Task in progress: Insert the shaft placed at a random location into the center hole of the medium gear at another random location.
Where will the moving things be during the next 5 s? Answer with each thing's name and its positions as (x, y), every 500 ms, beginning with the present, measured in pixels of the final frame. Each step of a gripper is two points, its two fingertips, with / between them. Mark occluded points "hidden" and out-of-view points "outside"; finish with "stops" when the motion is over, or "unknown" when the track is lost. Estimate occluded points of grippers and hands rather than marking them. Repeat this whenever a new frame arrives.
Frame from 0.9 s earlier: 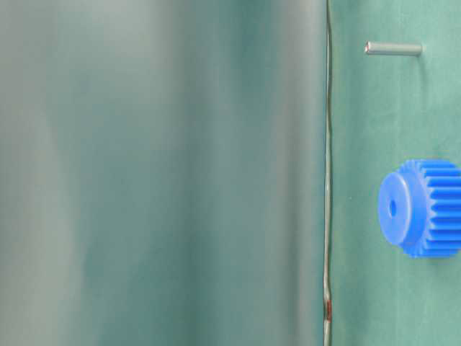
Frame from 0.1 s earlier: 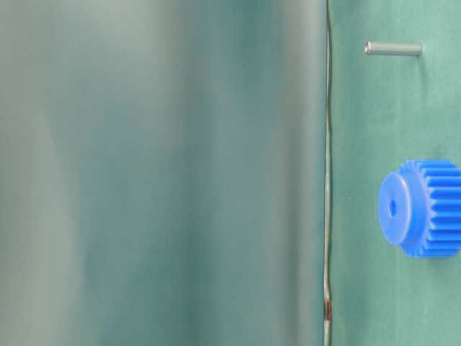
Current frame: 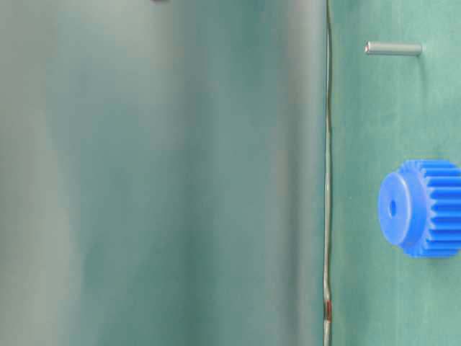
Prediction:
silver metal shaft: (393, 48) (393, 48) (393, 48) (393, 48) (396, 49) (378, 56) (326, 59) (323, 79) (323, 160) (331, 209) (367, 206)
black robot gripper: outside (299, 40)/(284, 42) (354, 49)/(334, 48) (381, 54)/(360, 50) (380, 57)/(370, 54) (360, 63)/(355, 61) (308, 66)/(303, 64) (305, 86)/(301, 83) (303, 168)/(299, 164) (310, 216)/(305, 212) (345, 214)/(340, 211)

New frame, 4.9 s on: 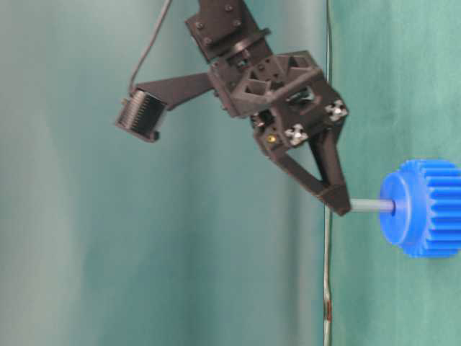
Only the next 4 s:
silver metal shaft: (366, 205) (372, 207) hidden hidden hidden hidden hidden hidden (411, 209)
black robot gripper: (344, 214)/(339, 210) (350, 216)/(345, 212) (381, 217)/(376, 213) (389, 218)/(384, 213) (395, 221)/(377, 210) (381, 207)/(354, 193) (330, 164)/(310, 157) (279, 122)/(266, 120) (246, 95)/(238, 97)

